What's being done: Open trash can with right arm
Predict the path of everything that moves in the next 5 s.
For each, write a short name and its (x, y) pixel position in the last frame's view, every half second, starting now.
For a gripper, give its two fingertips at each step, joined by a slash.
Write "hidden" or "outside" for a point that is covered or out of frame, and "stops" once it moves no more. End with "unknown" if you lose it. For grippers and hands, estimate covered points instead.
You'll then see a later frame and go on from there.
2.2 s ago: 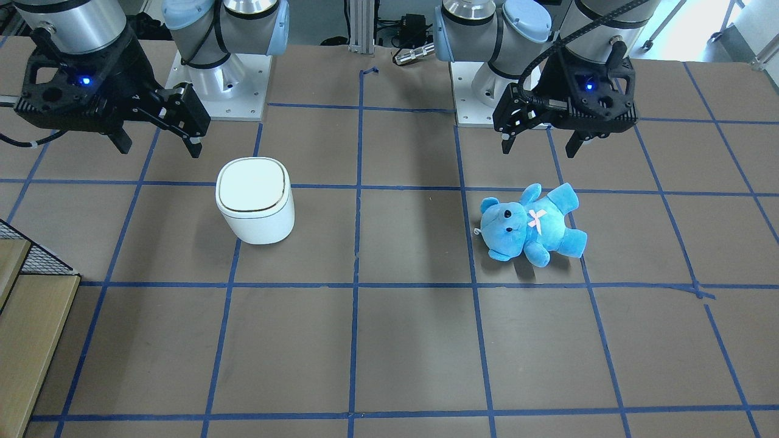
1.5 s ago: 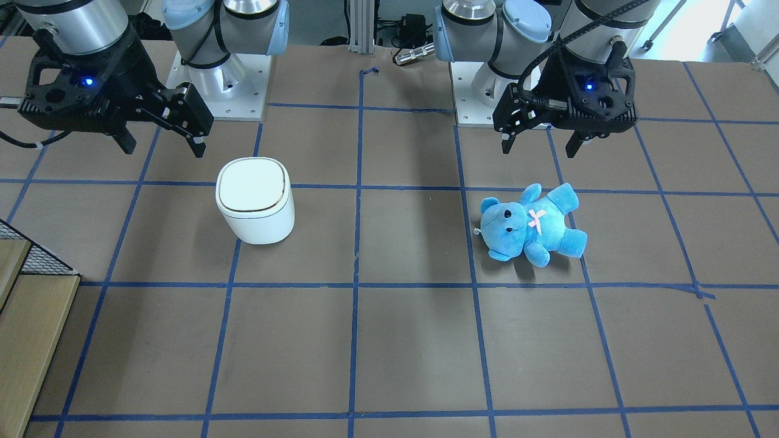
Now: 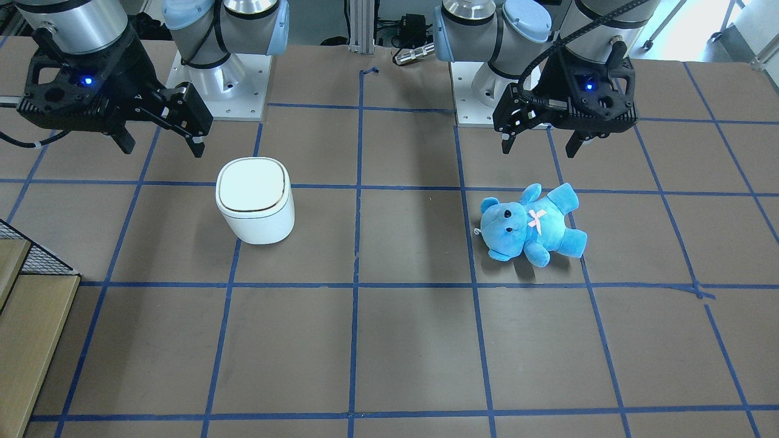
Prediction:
robot's right gripper: (198, 153)/(134, 149) (205, 152)/(143, 146) (247, 148)/(193, 143) (259, 143)/(244, 141) (254, 144)/(254, 144) (238, 153)/(238, 153) (224, 161)/(224, 161) (237, 161)/(237, 161) (238, 172)/(238, 172) (241, 176)/(241, 176) (244, 176)/(244, 176)

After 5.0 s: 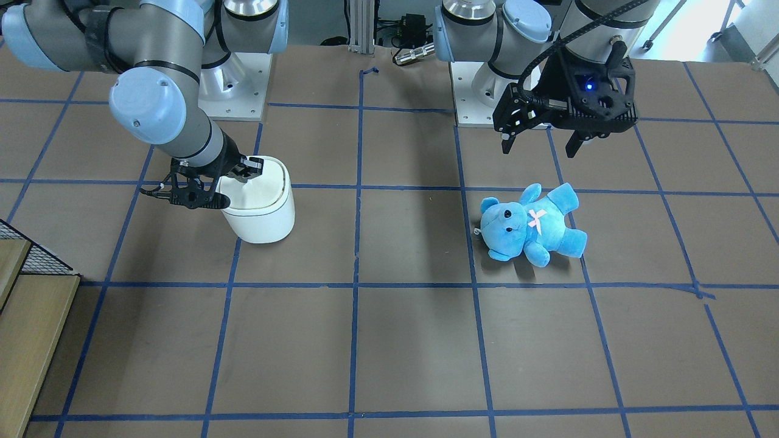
robot's right gripper: (244, 176)/(244, 176) (241, 174)/(241, 174) (236, 157)/(236, 157) (218, 140)/(218, 140) (189, 164)/(177, 162) (196, 179)/(137, 176) (191, 181)/(122, 178) (190, 176)/(121, 171) (191, 169)/(125, 165) (193, 158)/(128, 154) (179, 160)/(113, 155)

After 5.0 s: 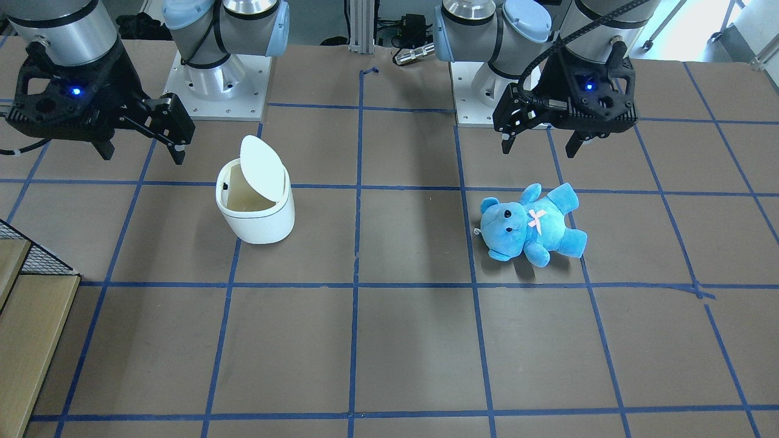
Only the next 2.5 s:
robot's right gripper: (179, 160)/(114, 155) (183, 161)/(118, 157) (205, 157)/(141, 156) (212, 158)/(149, 157) (209, 159)/(145, 157) (206, 159)/(142, 157)

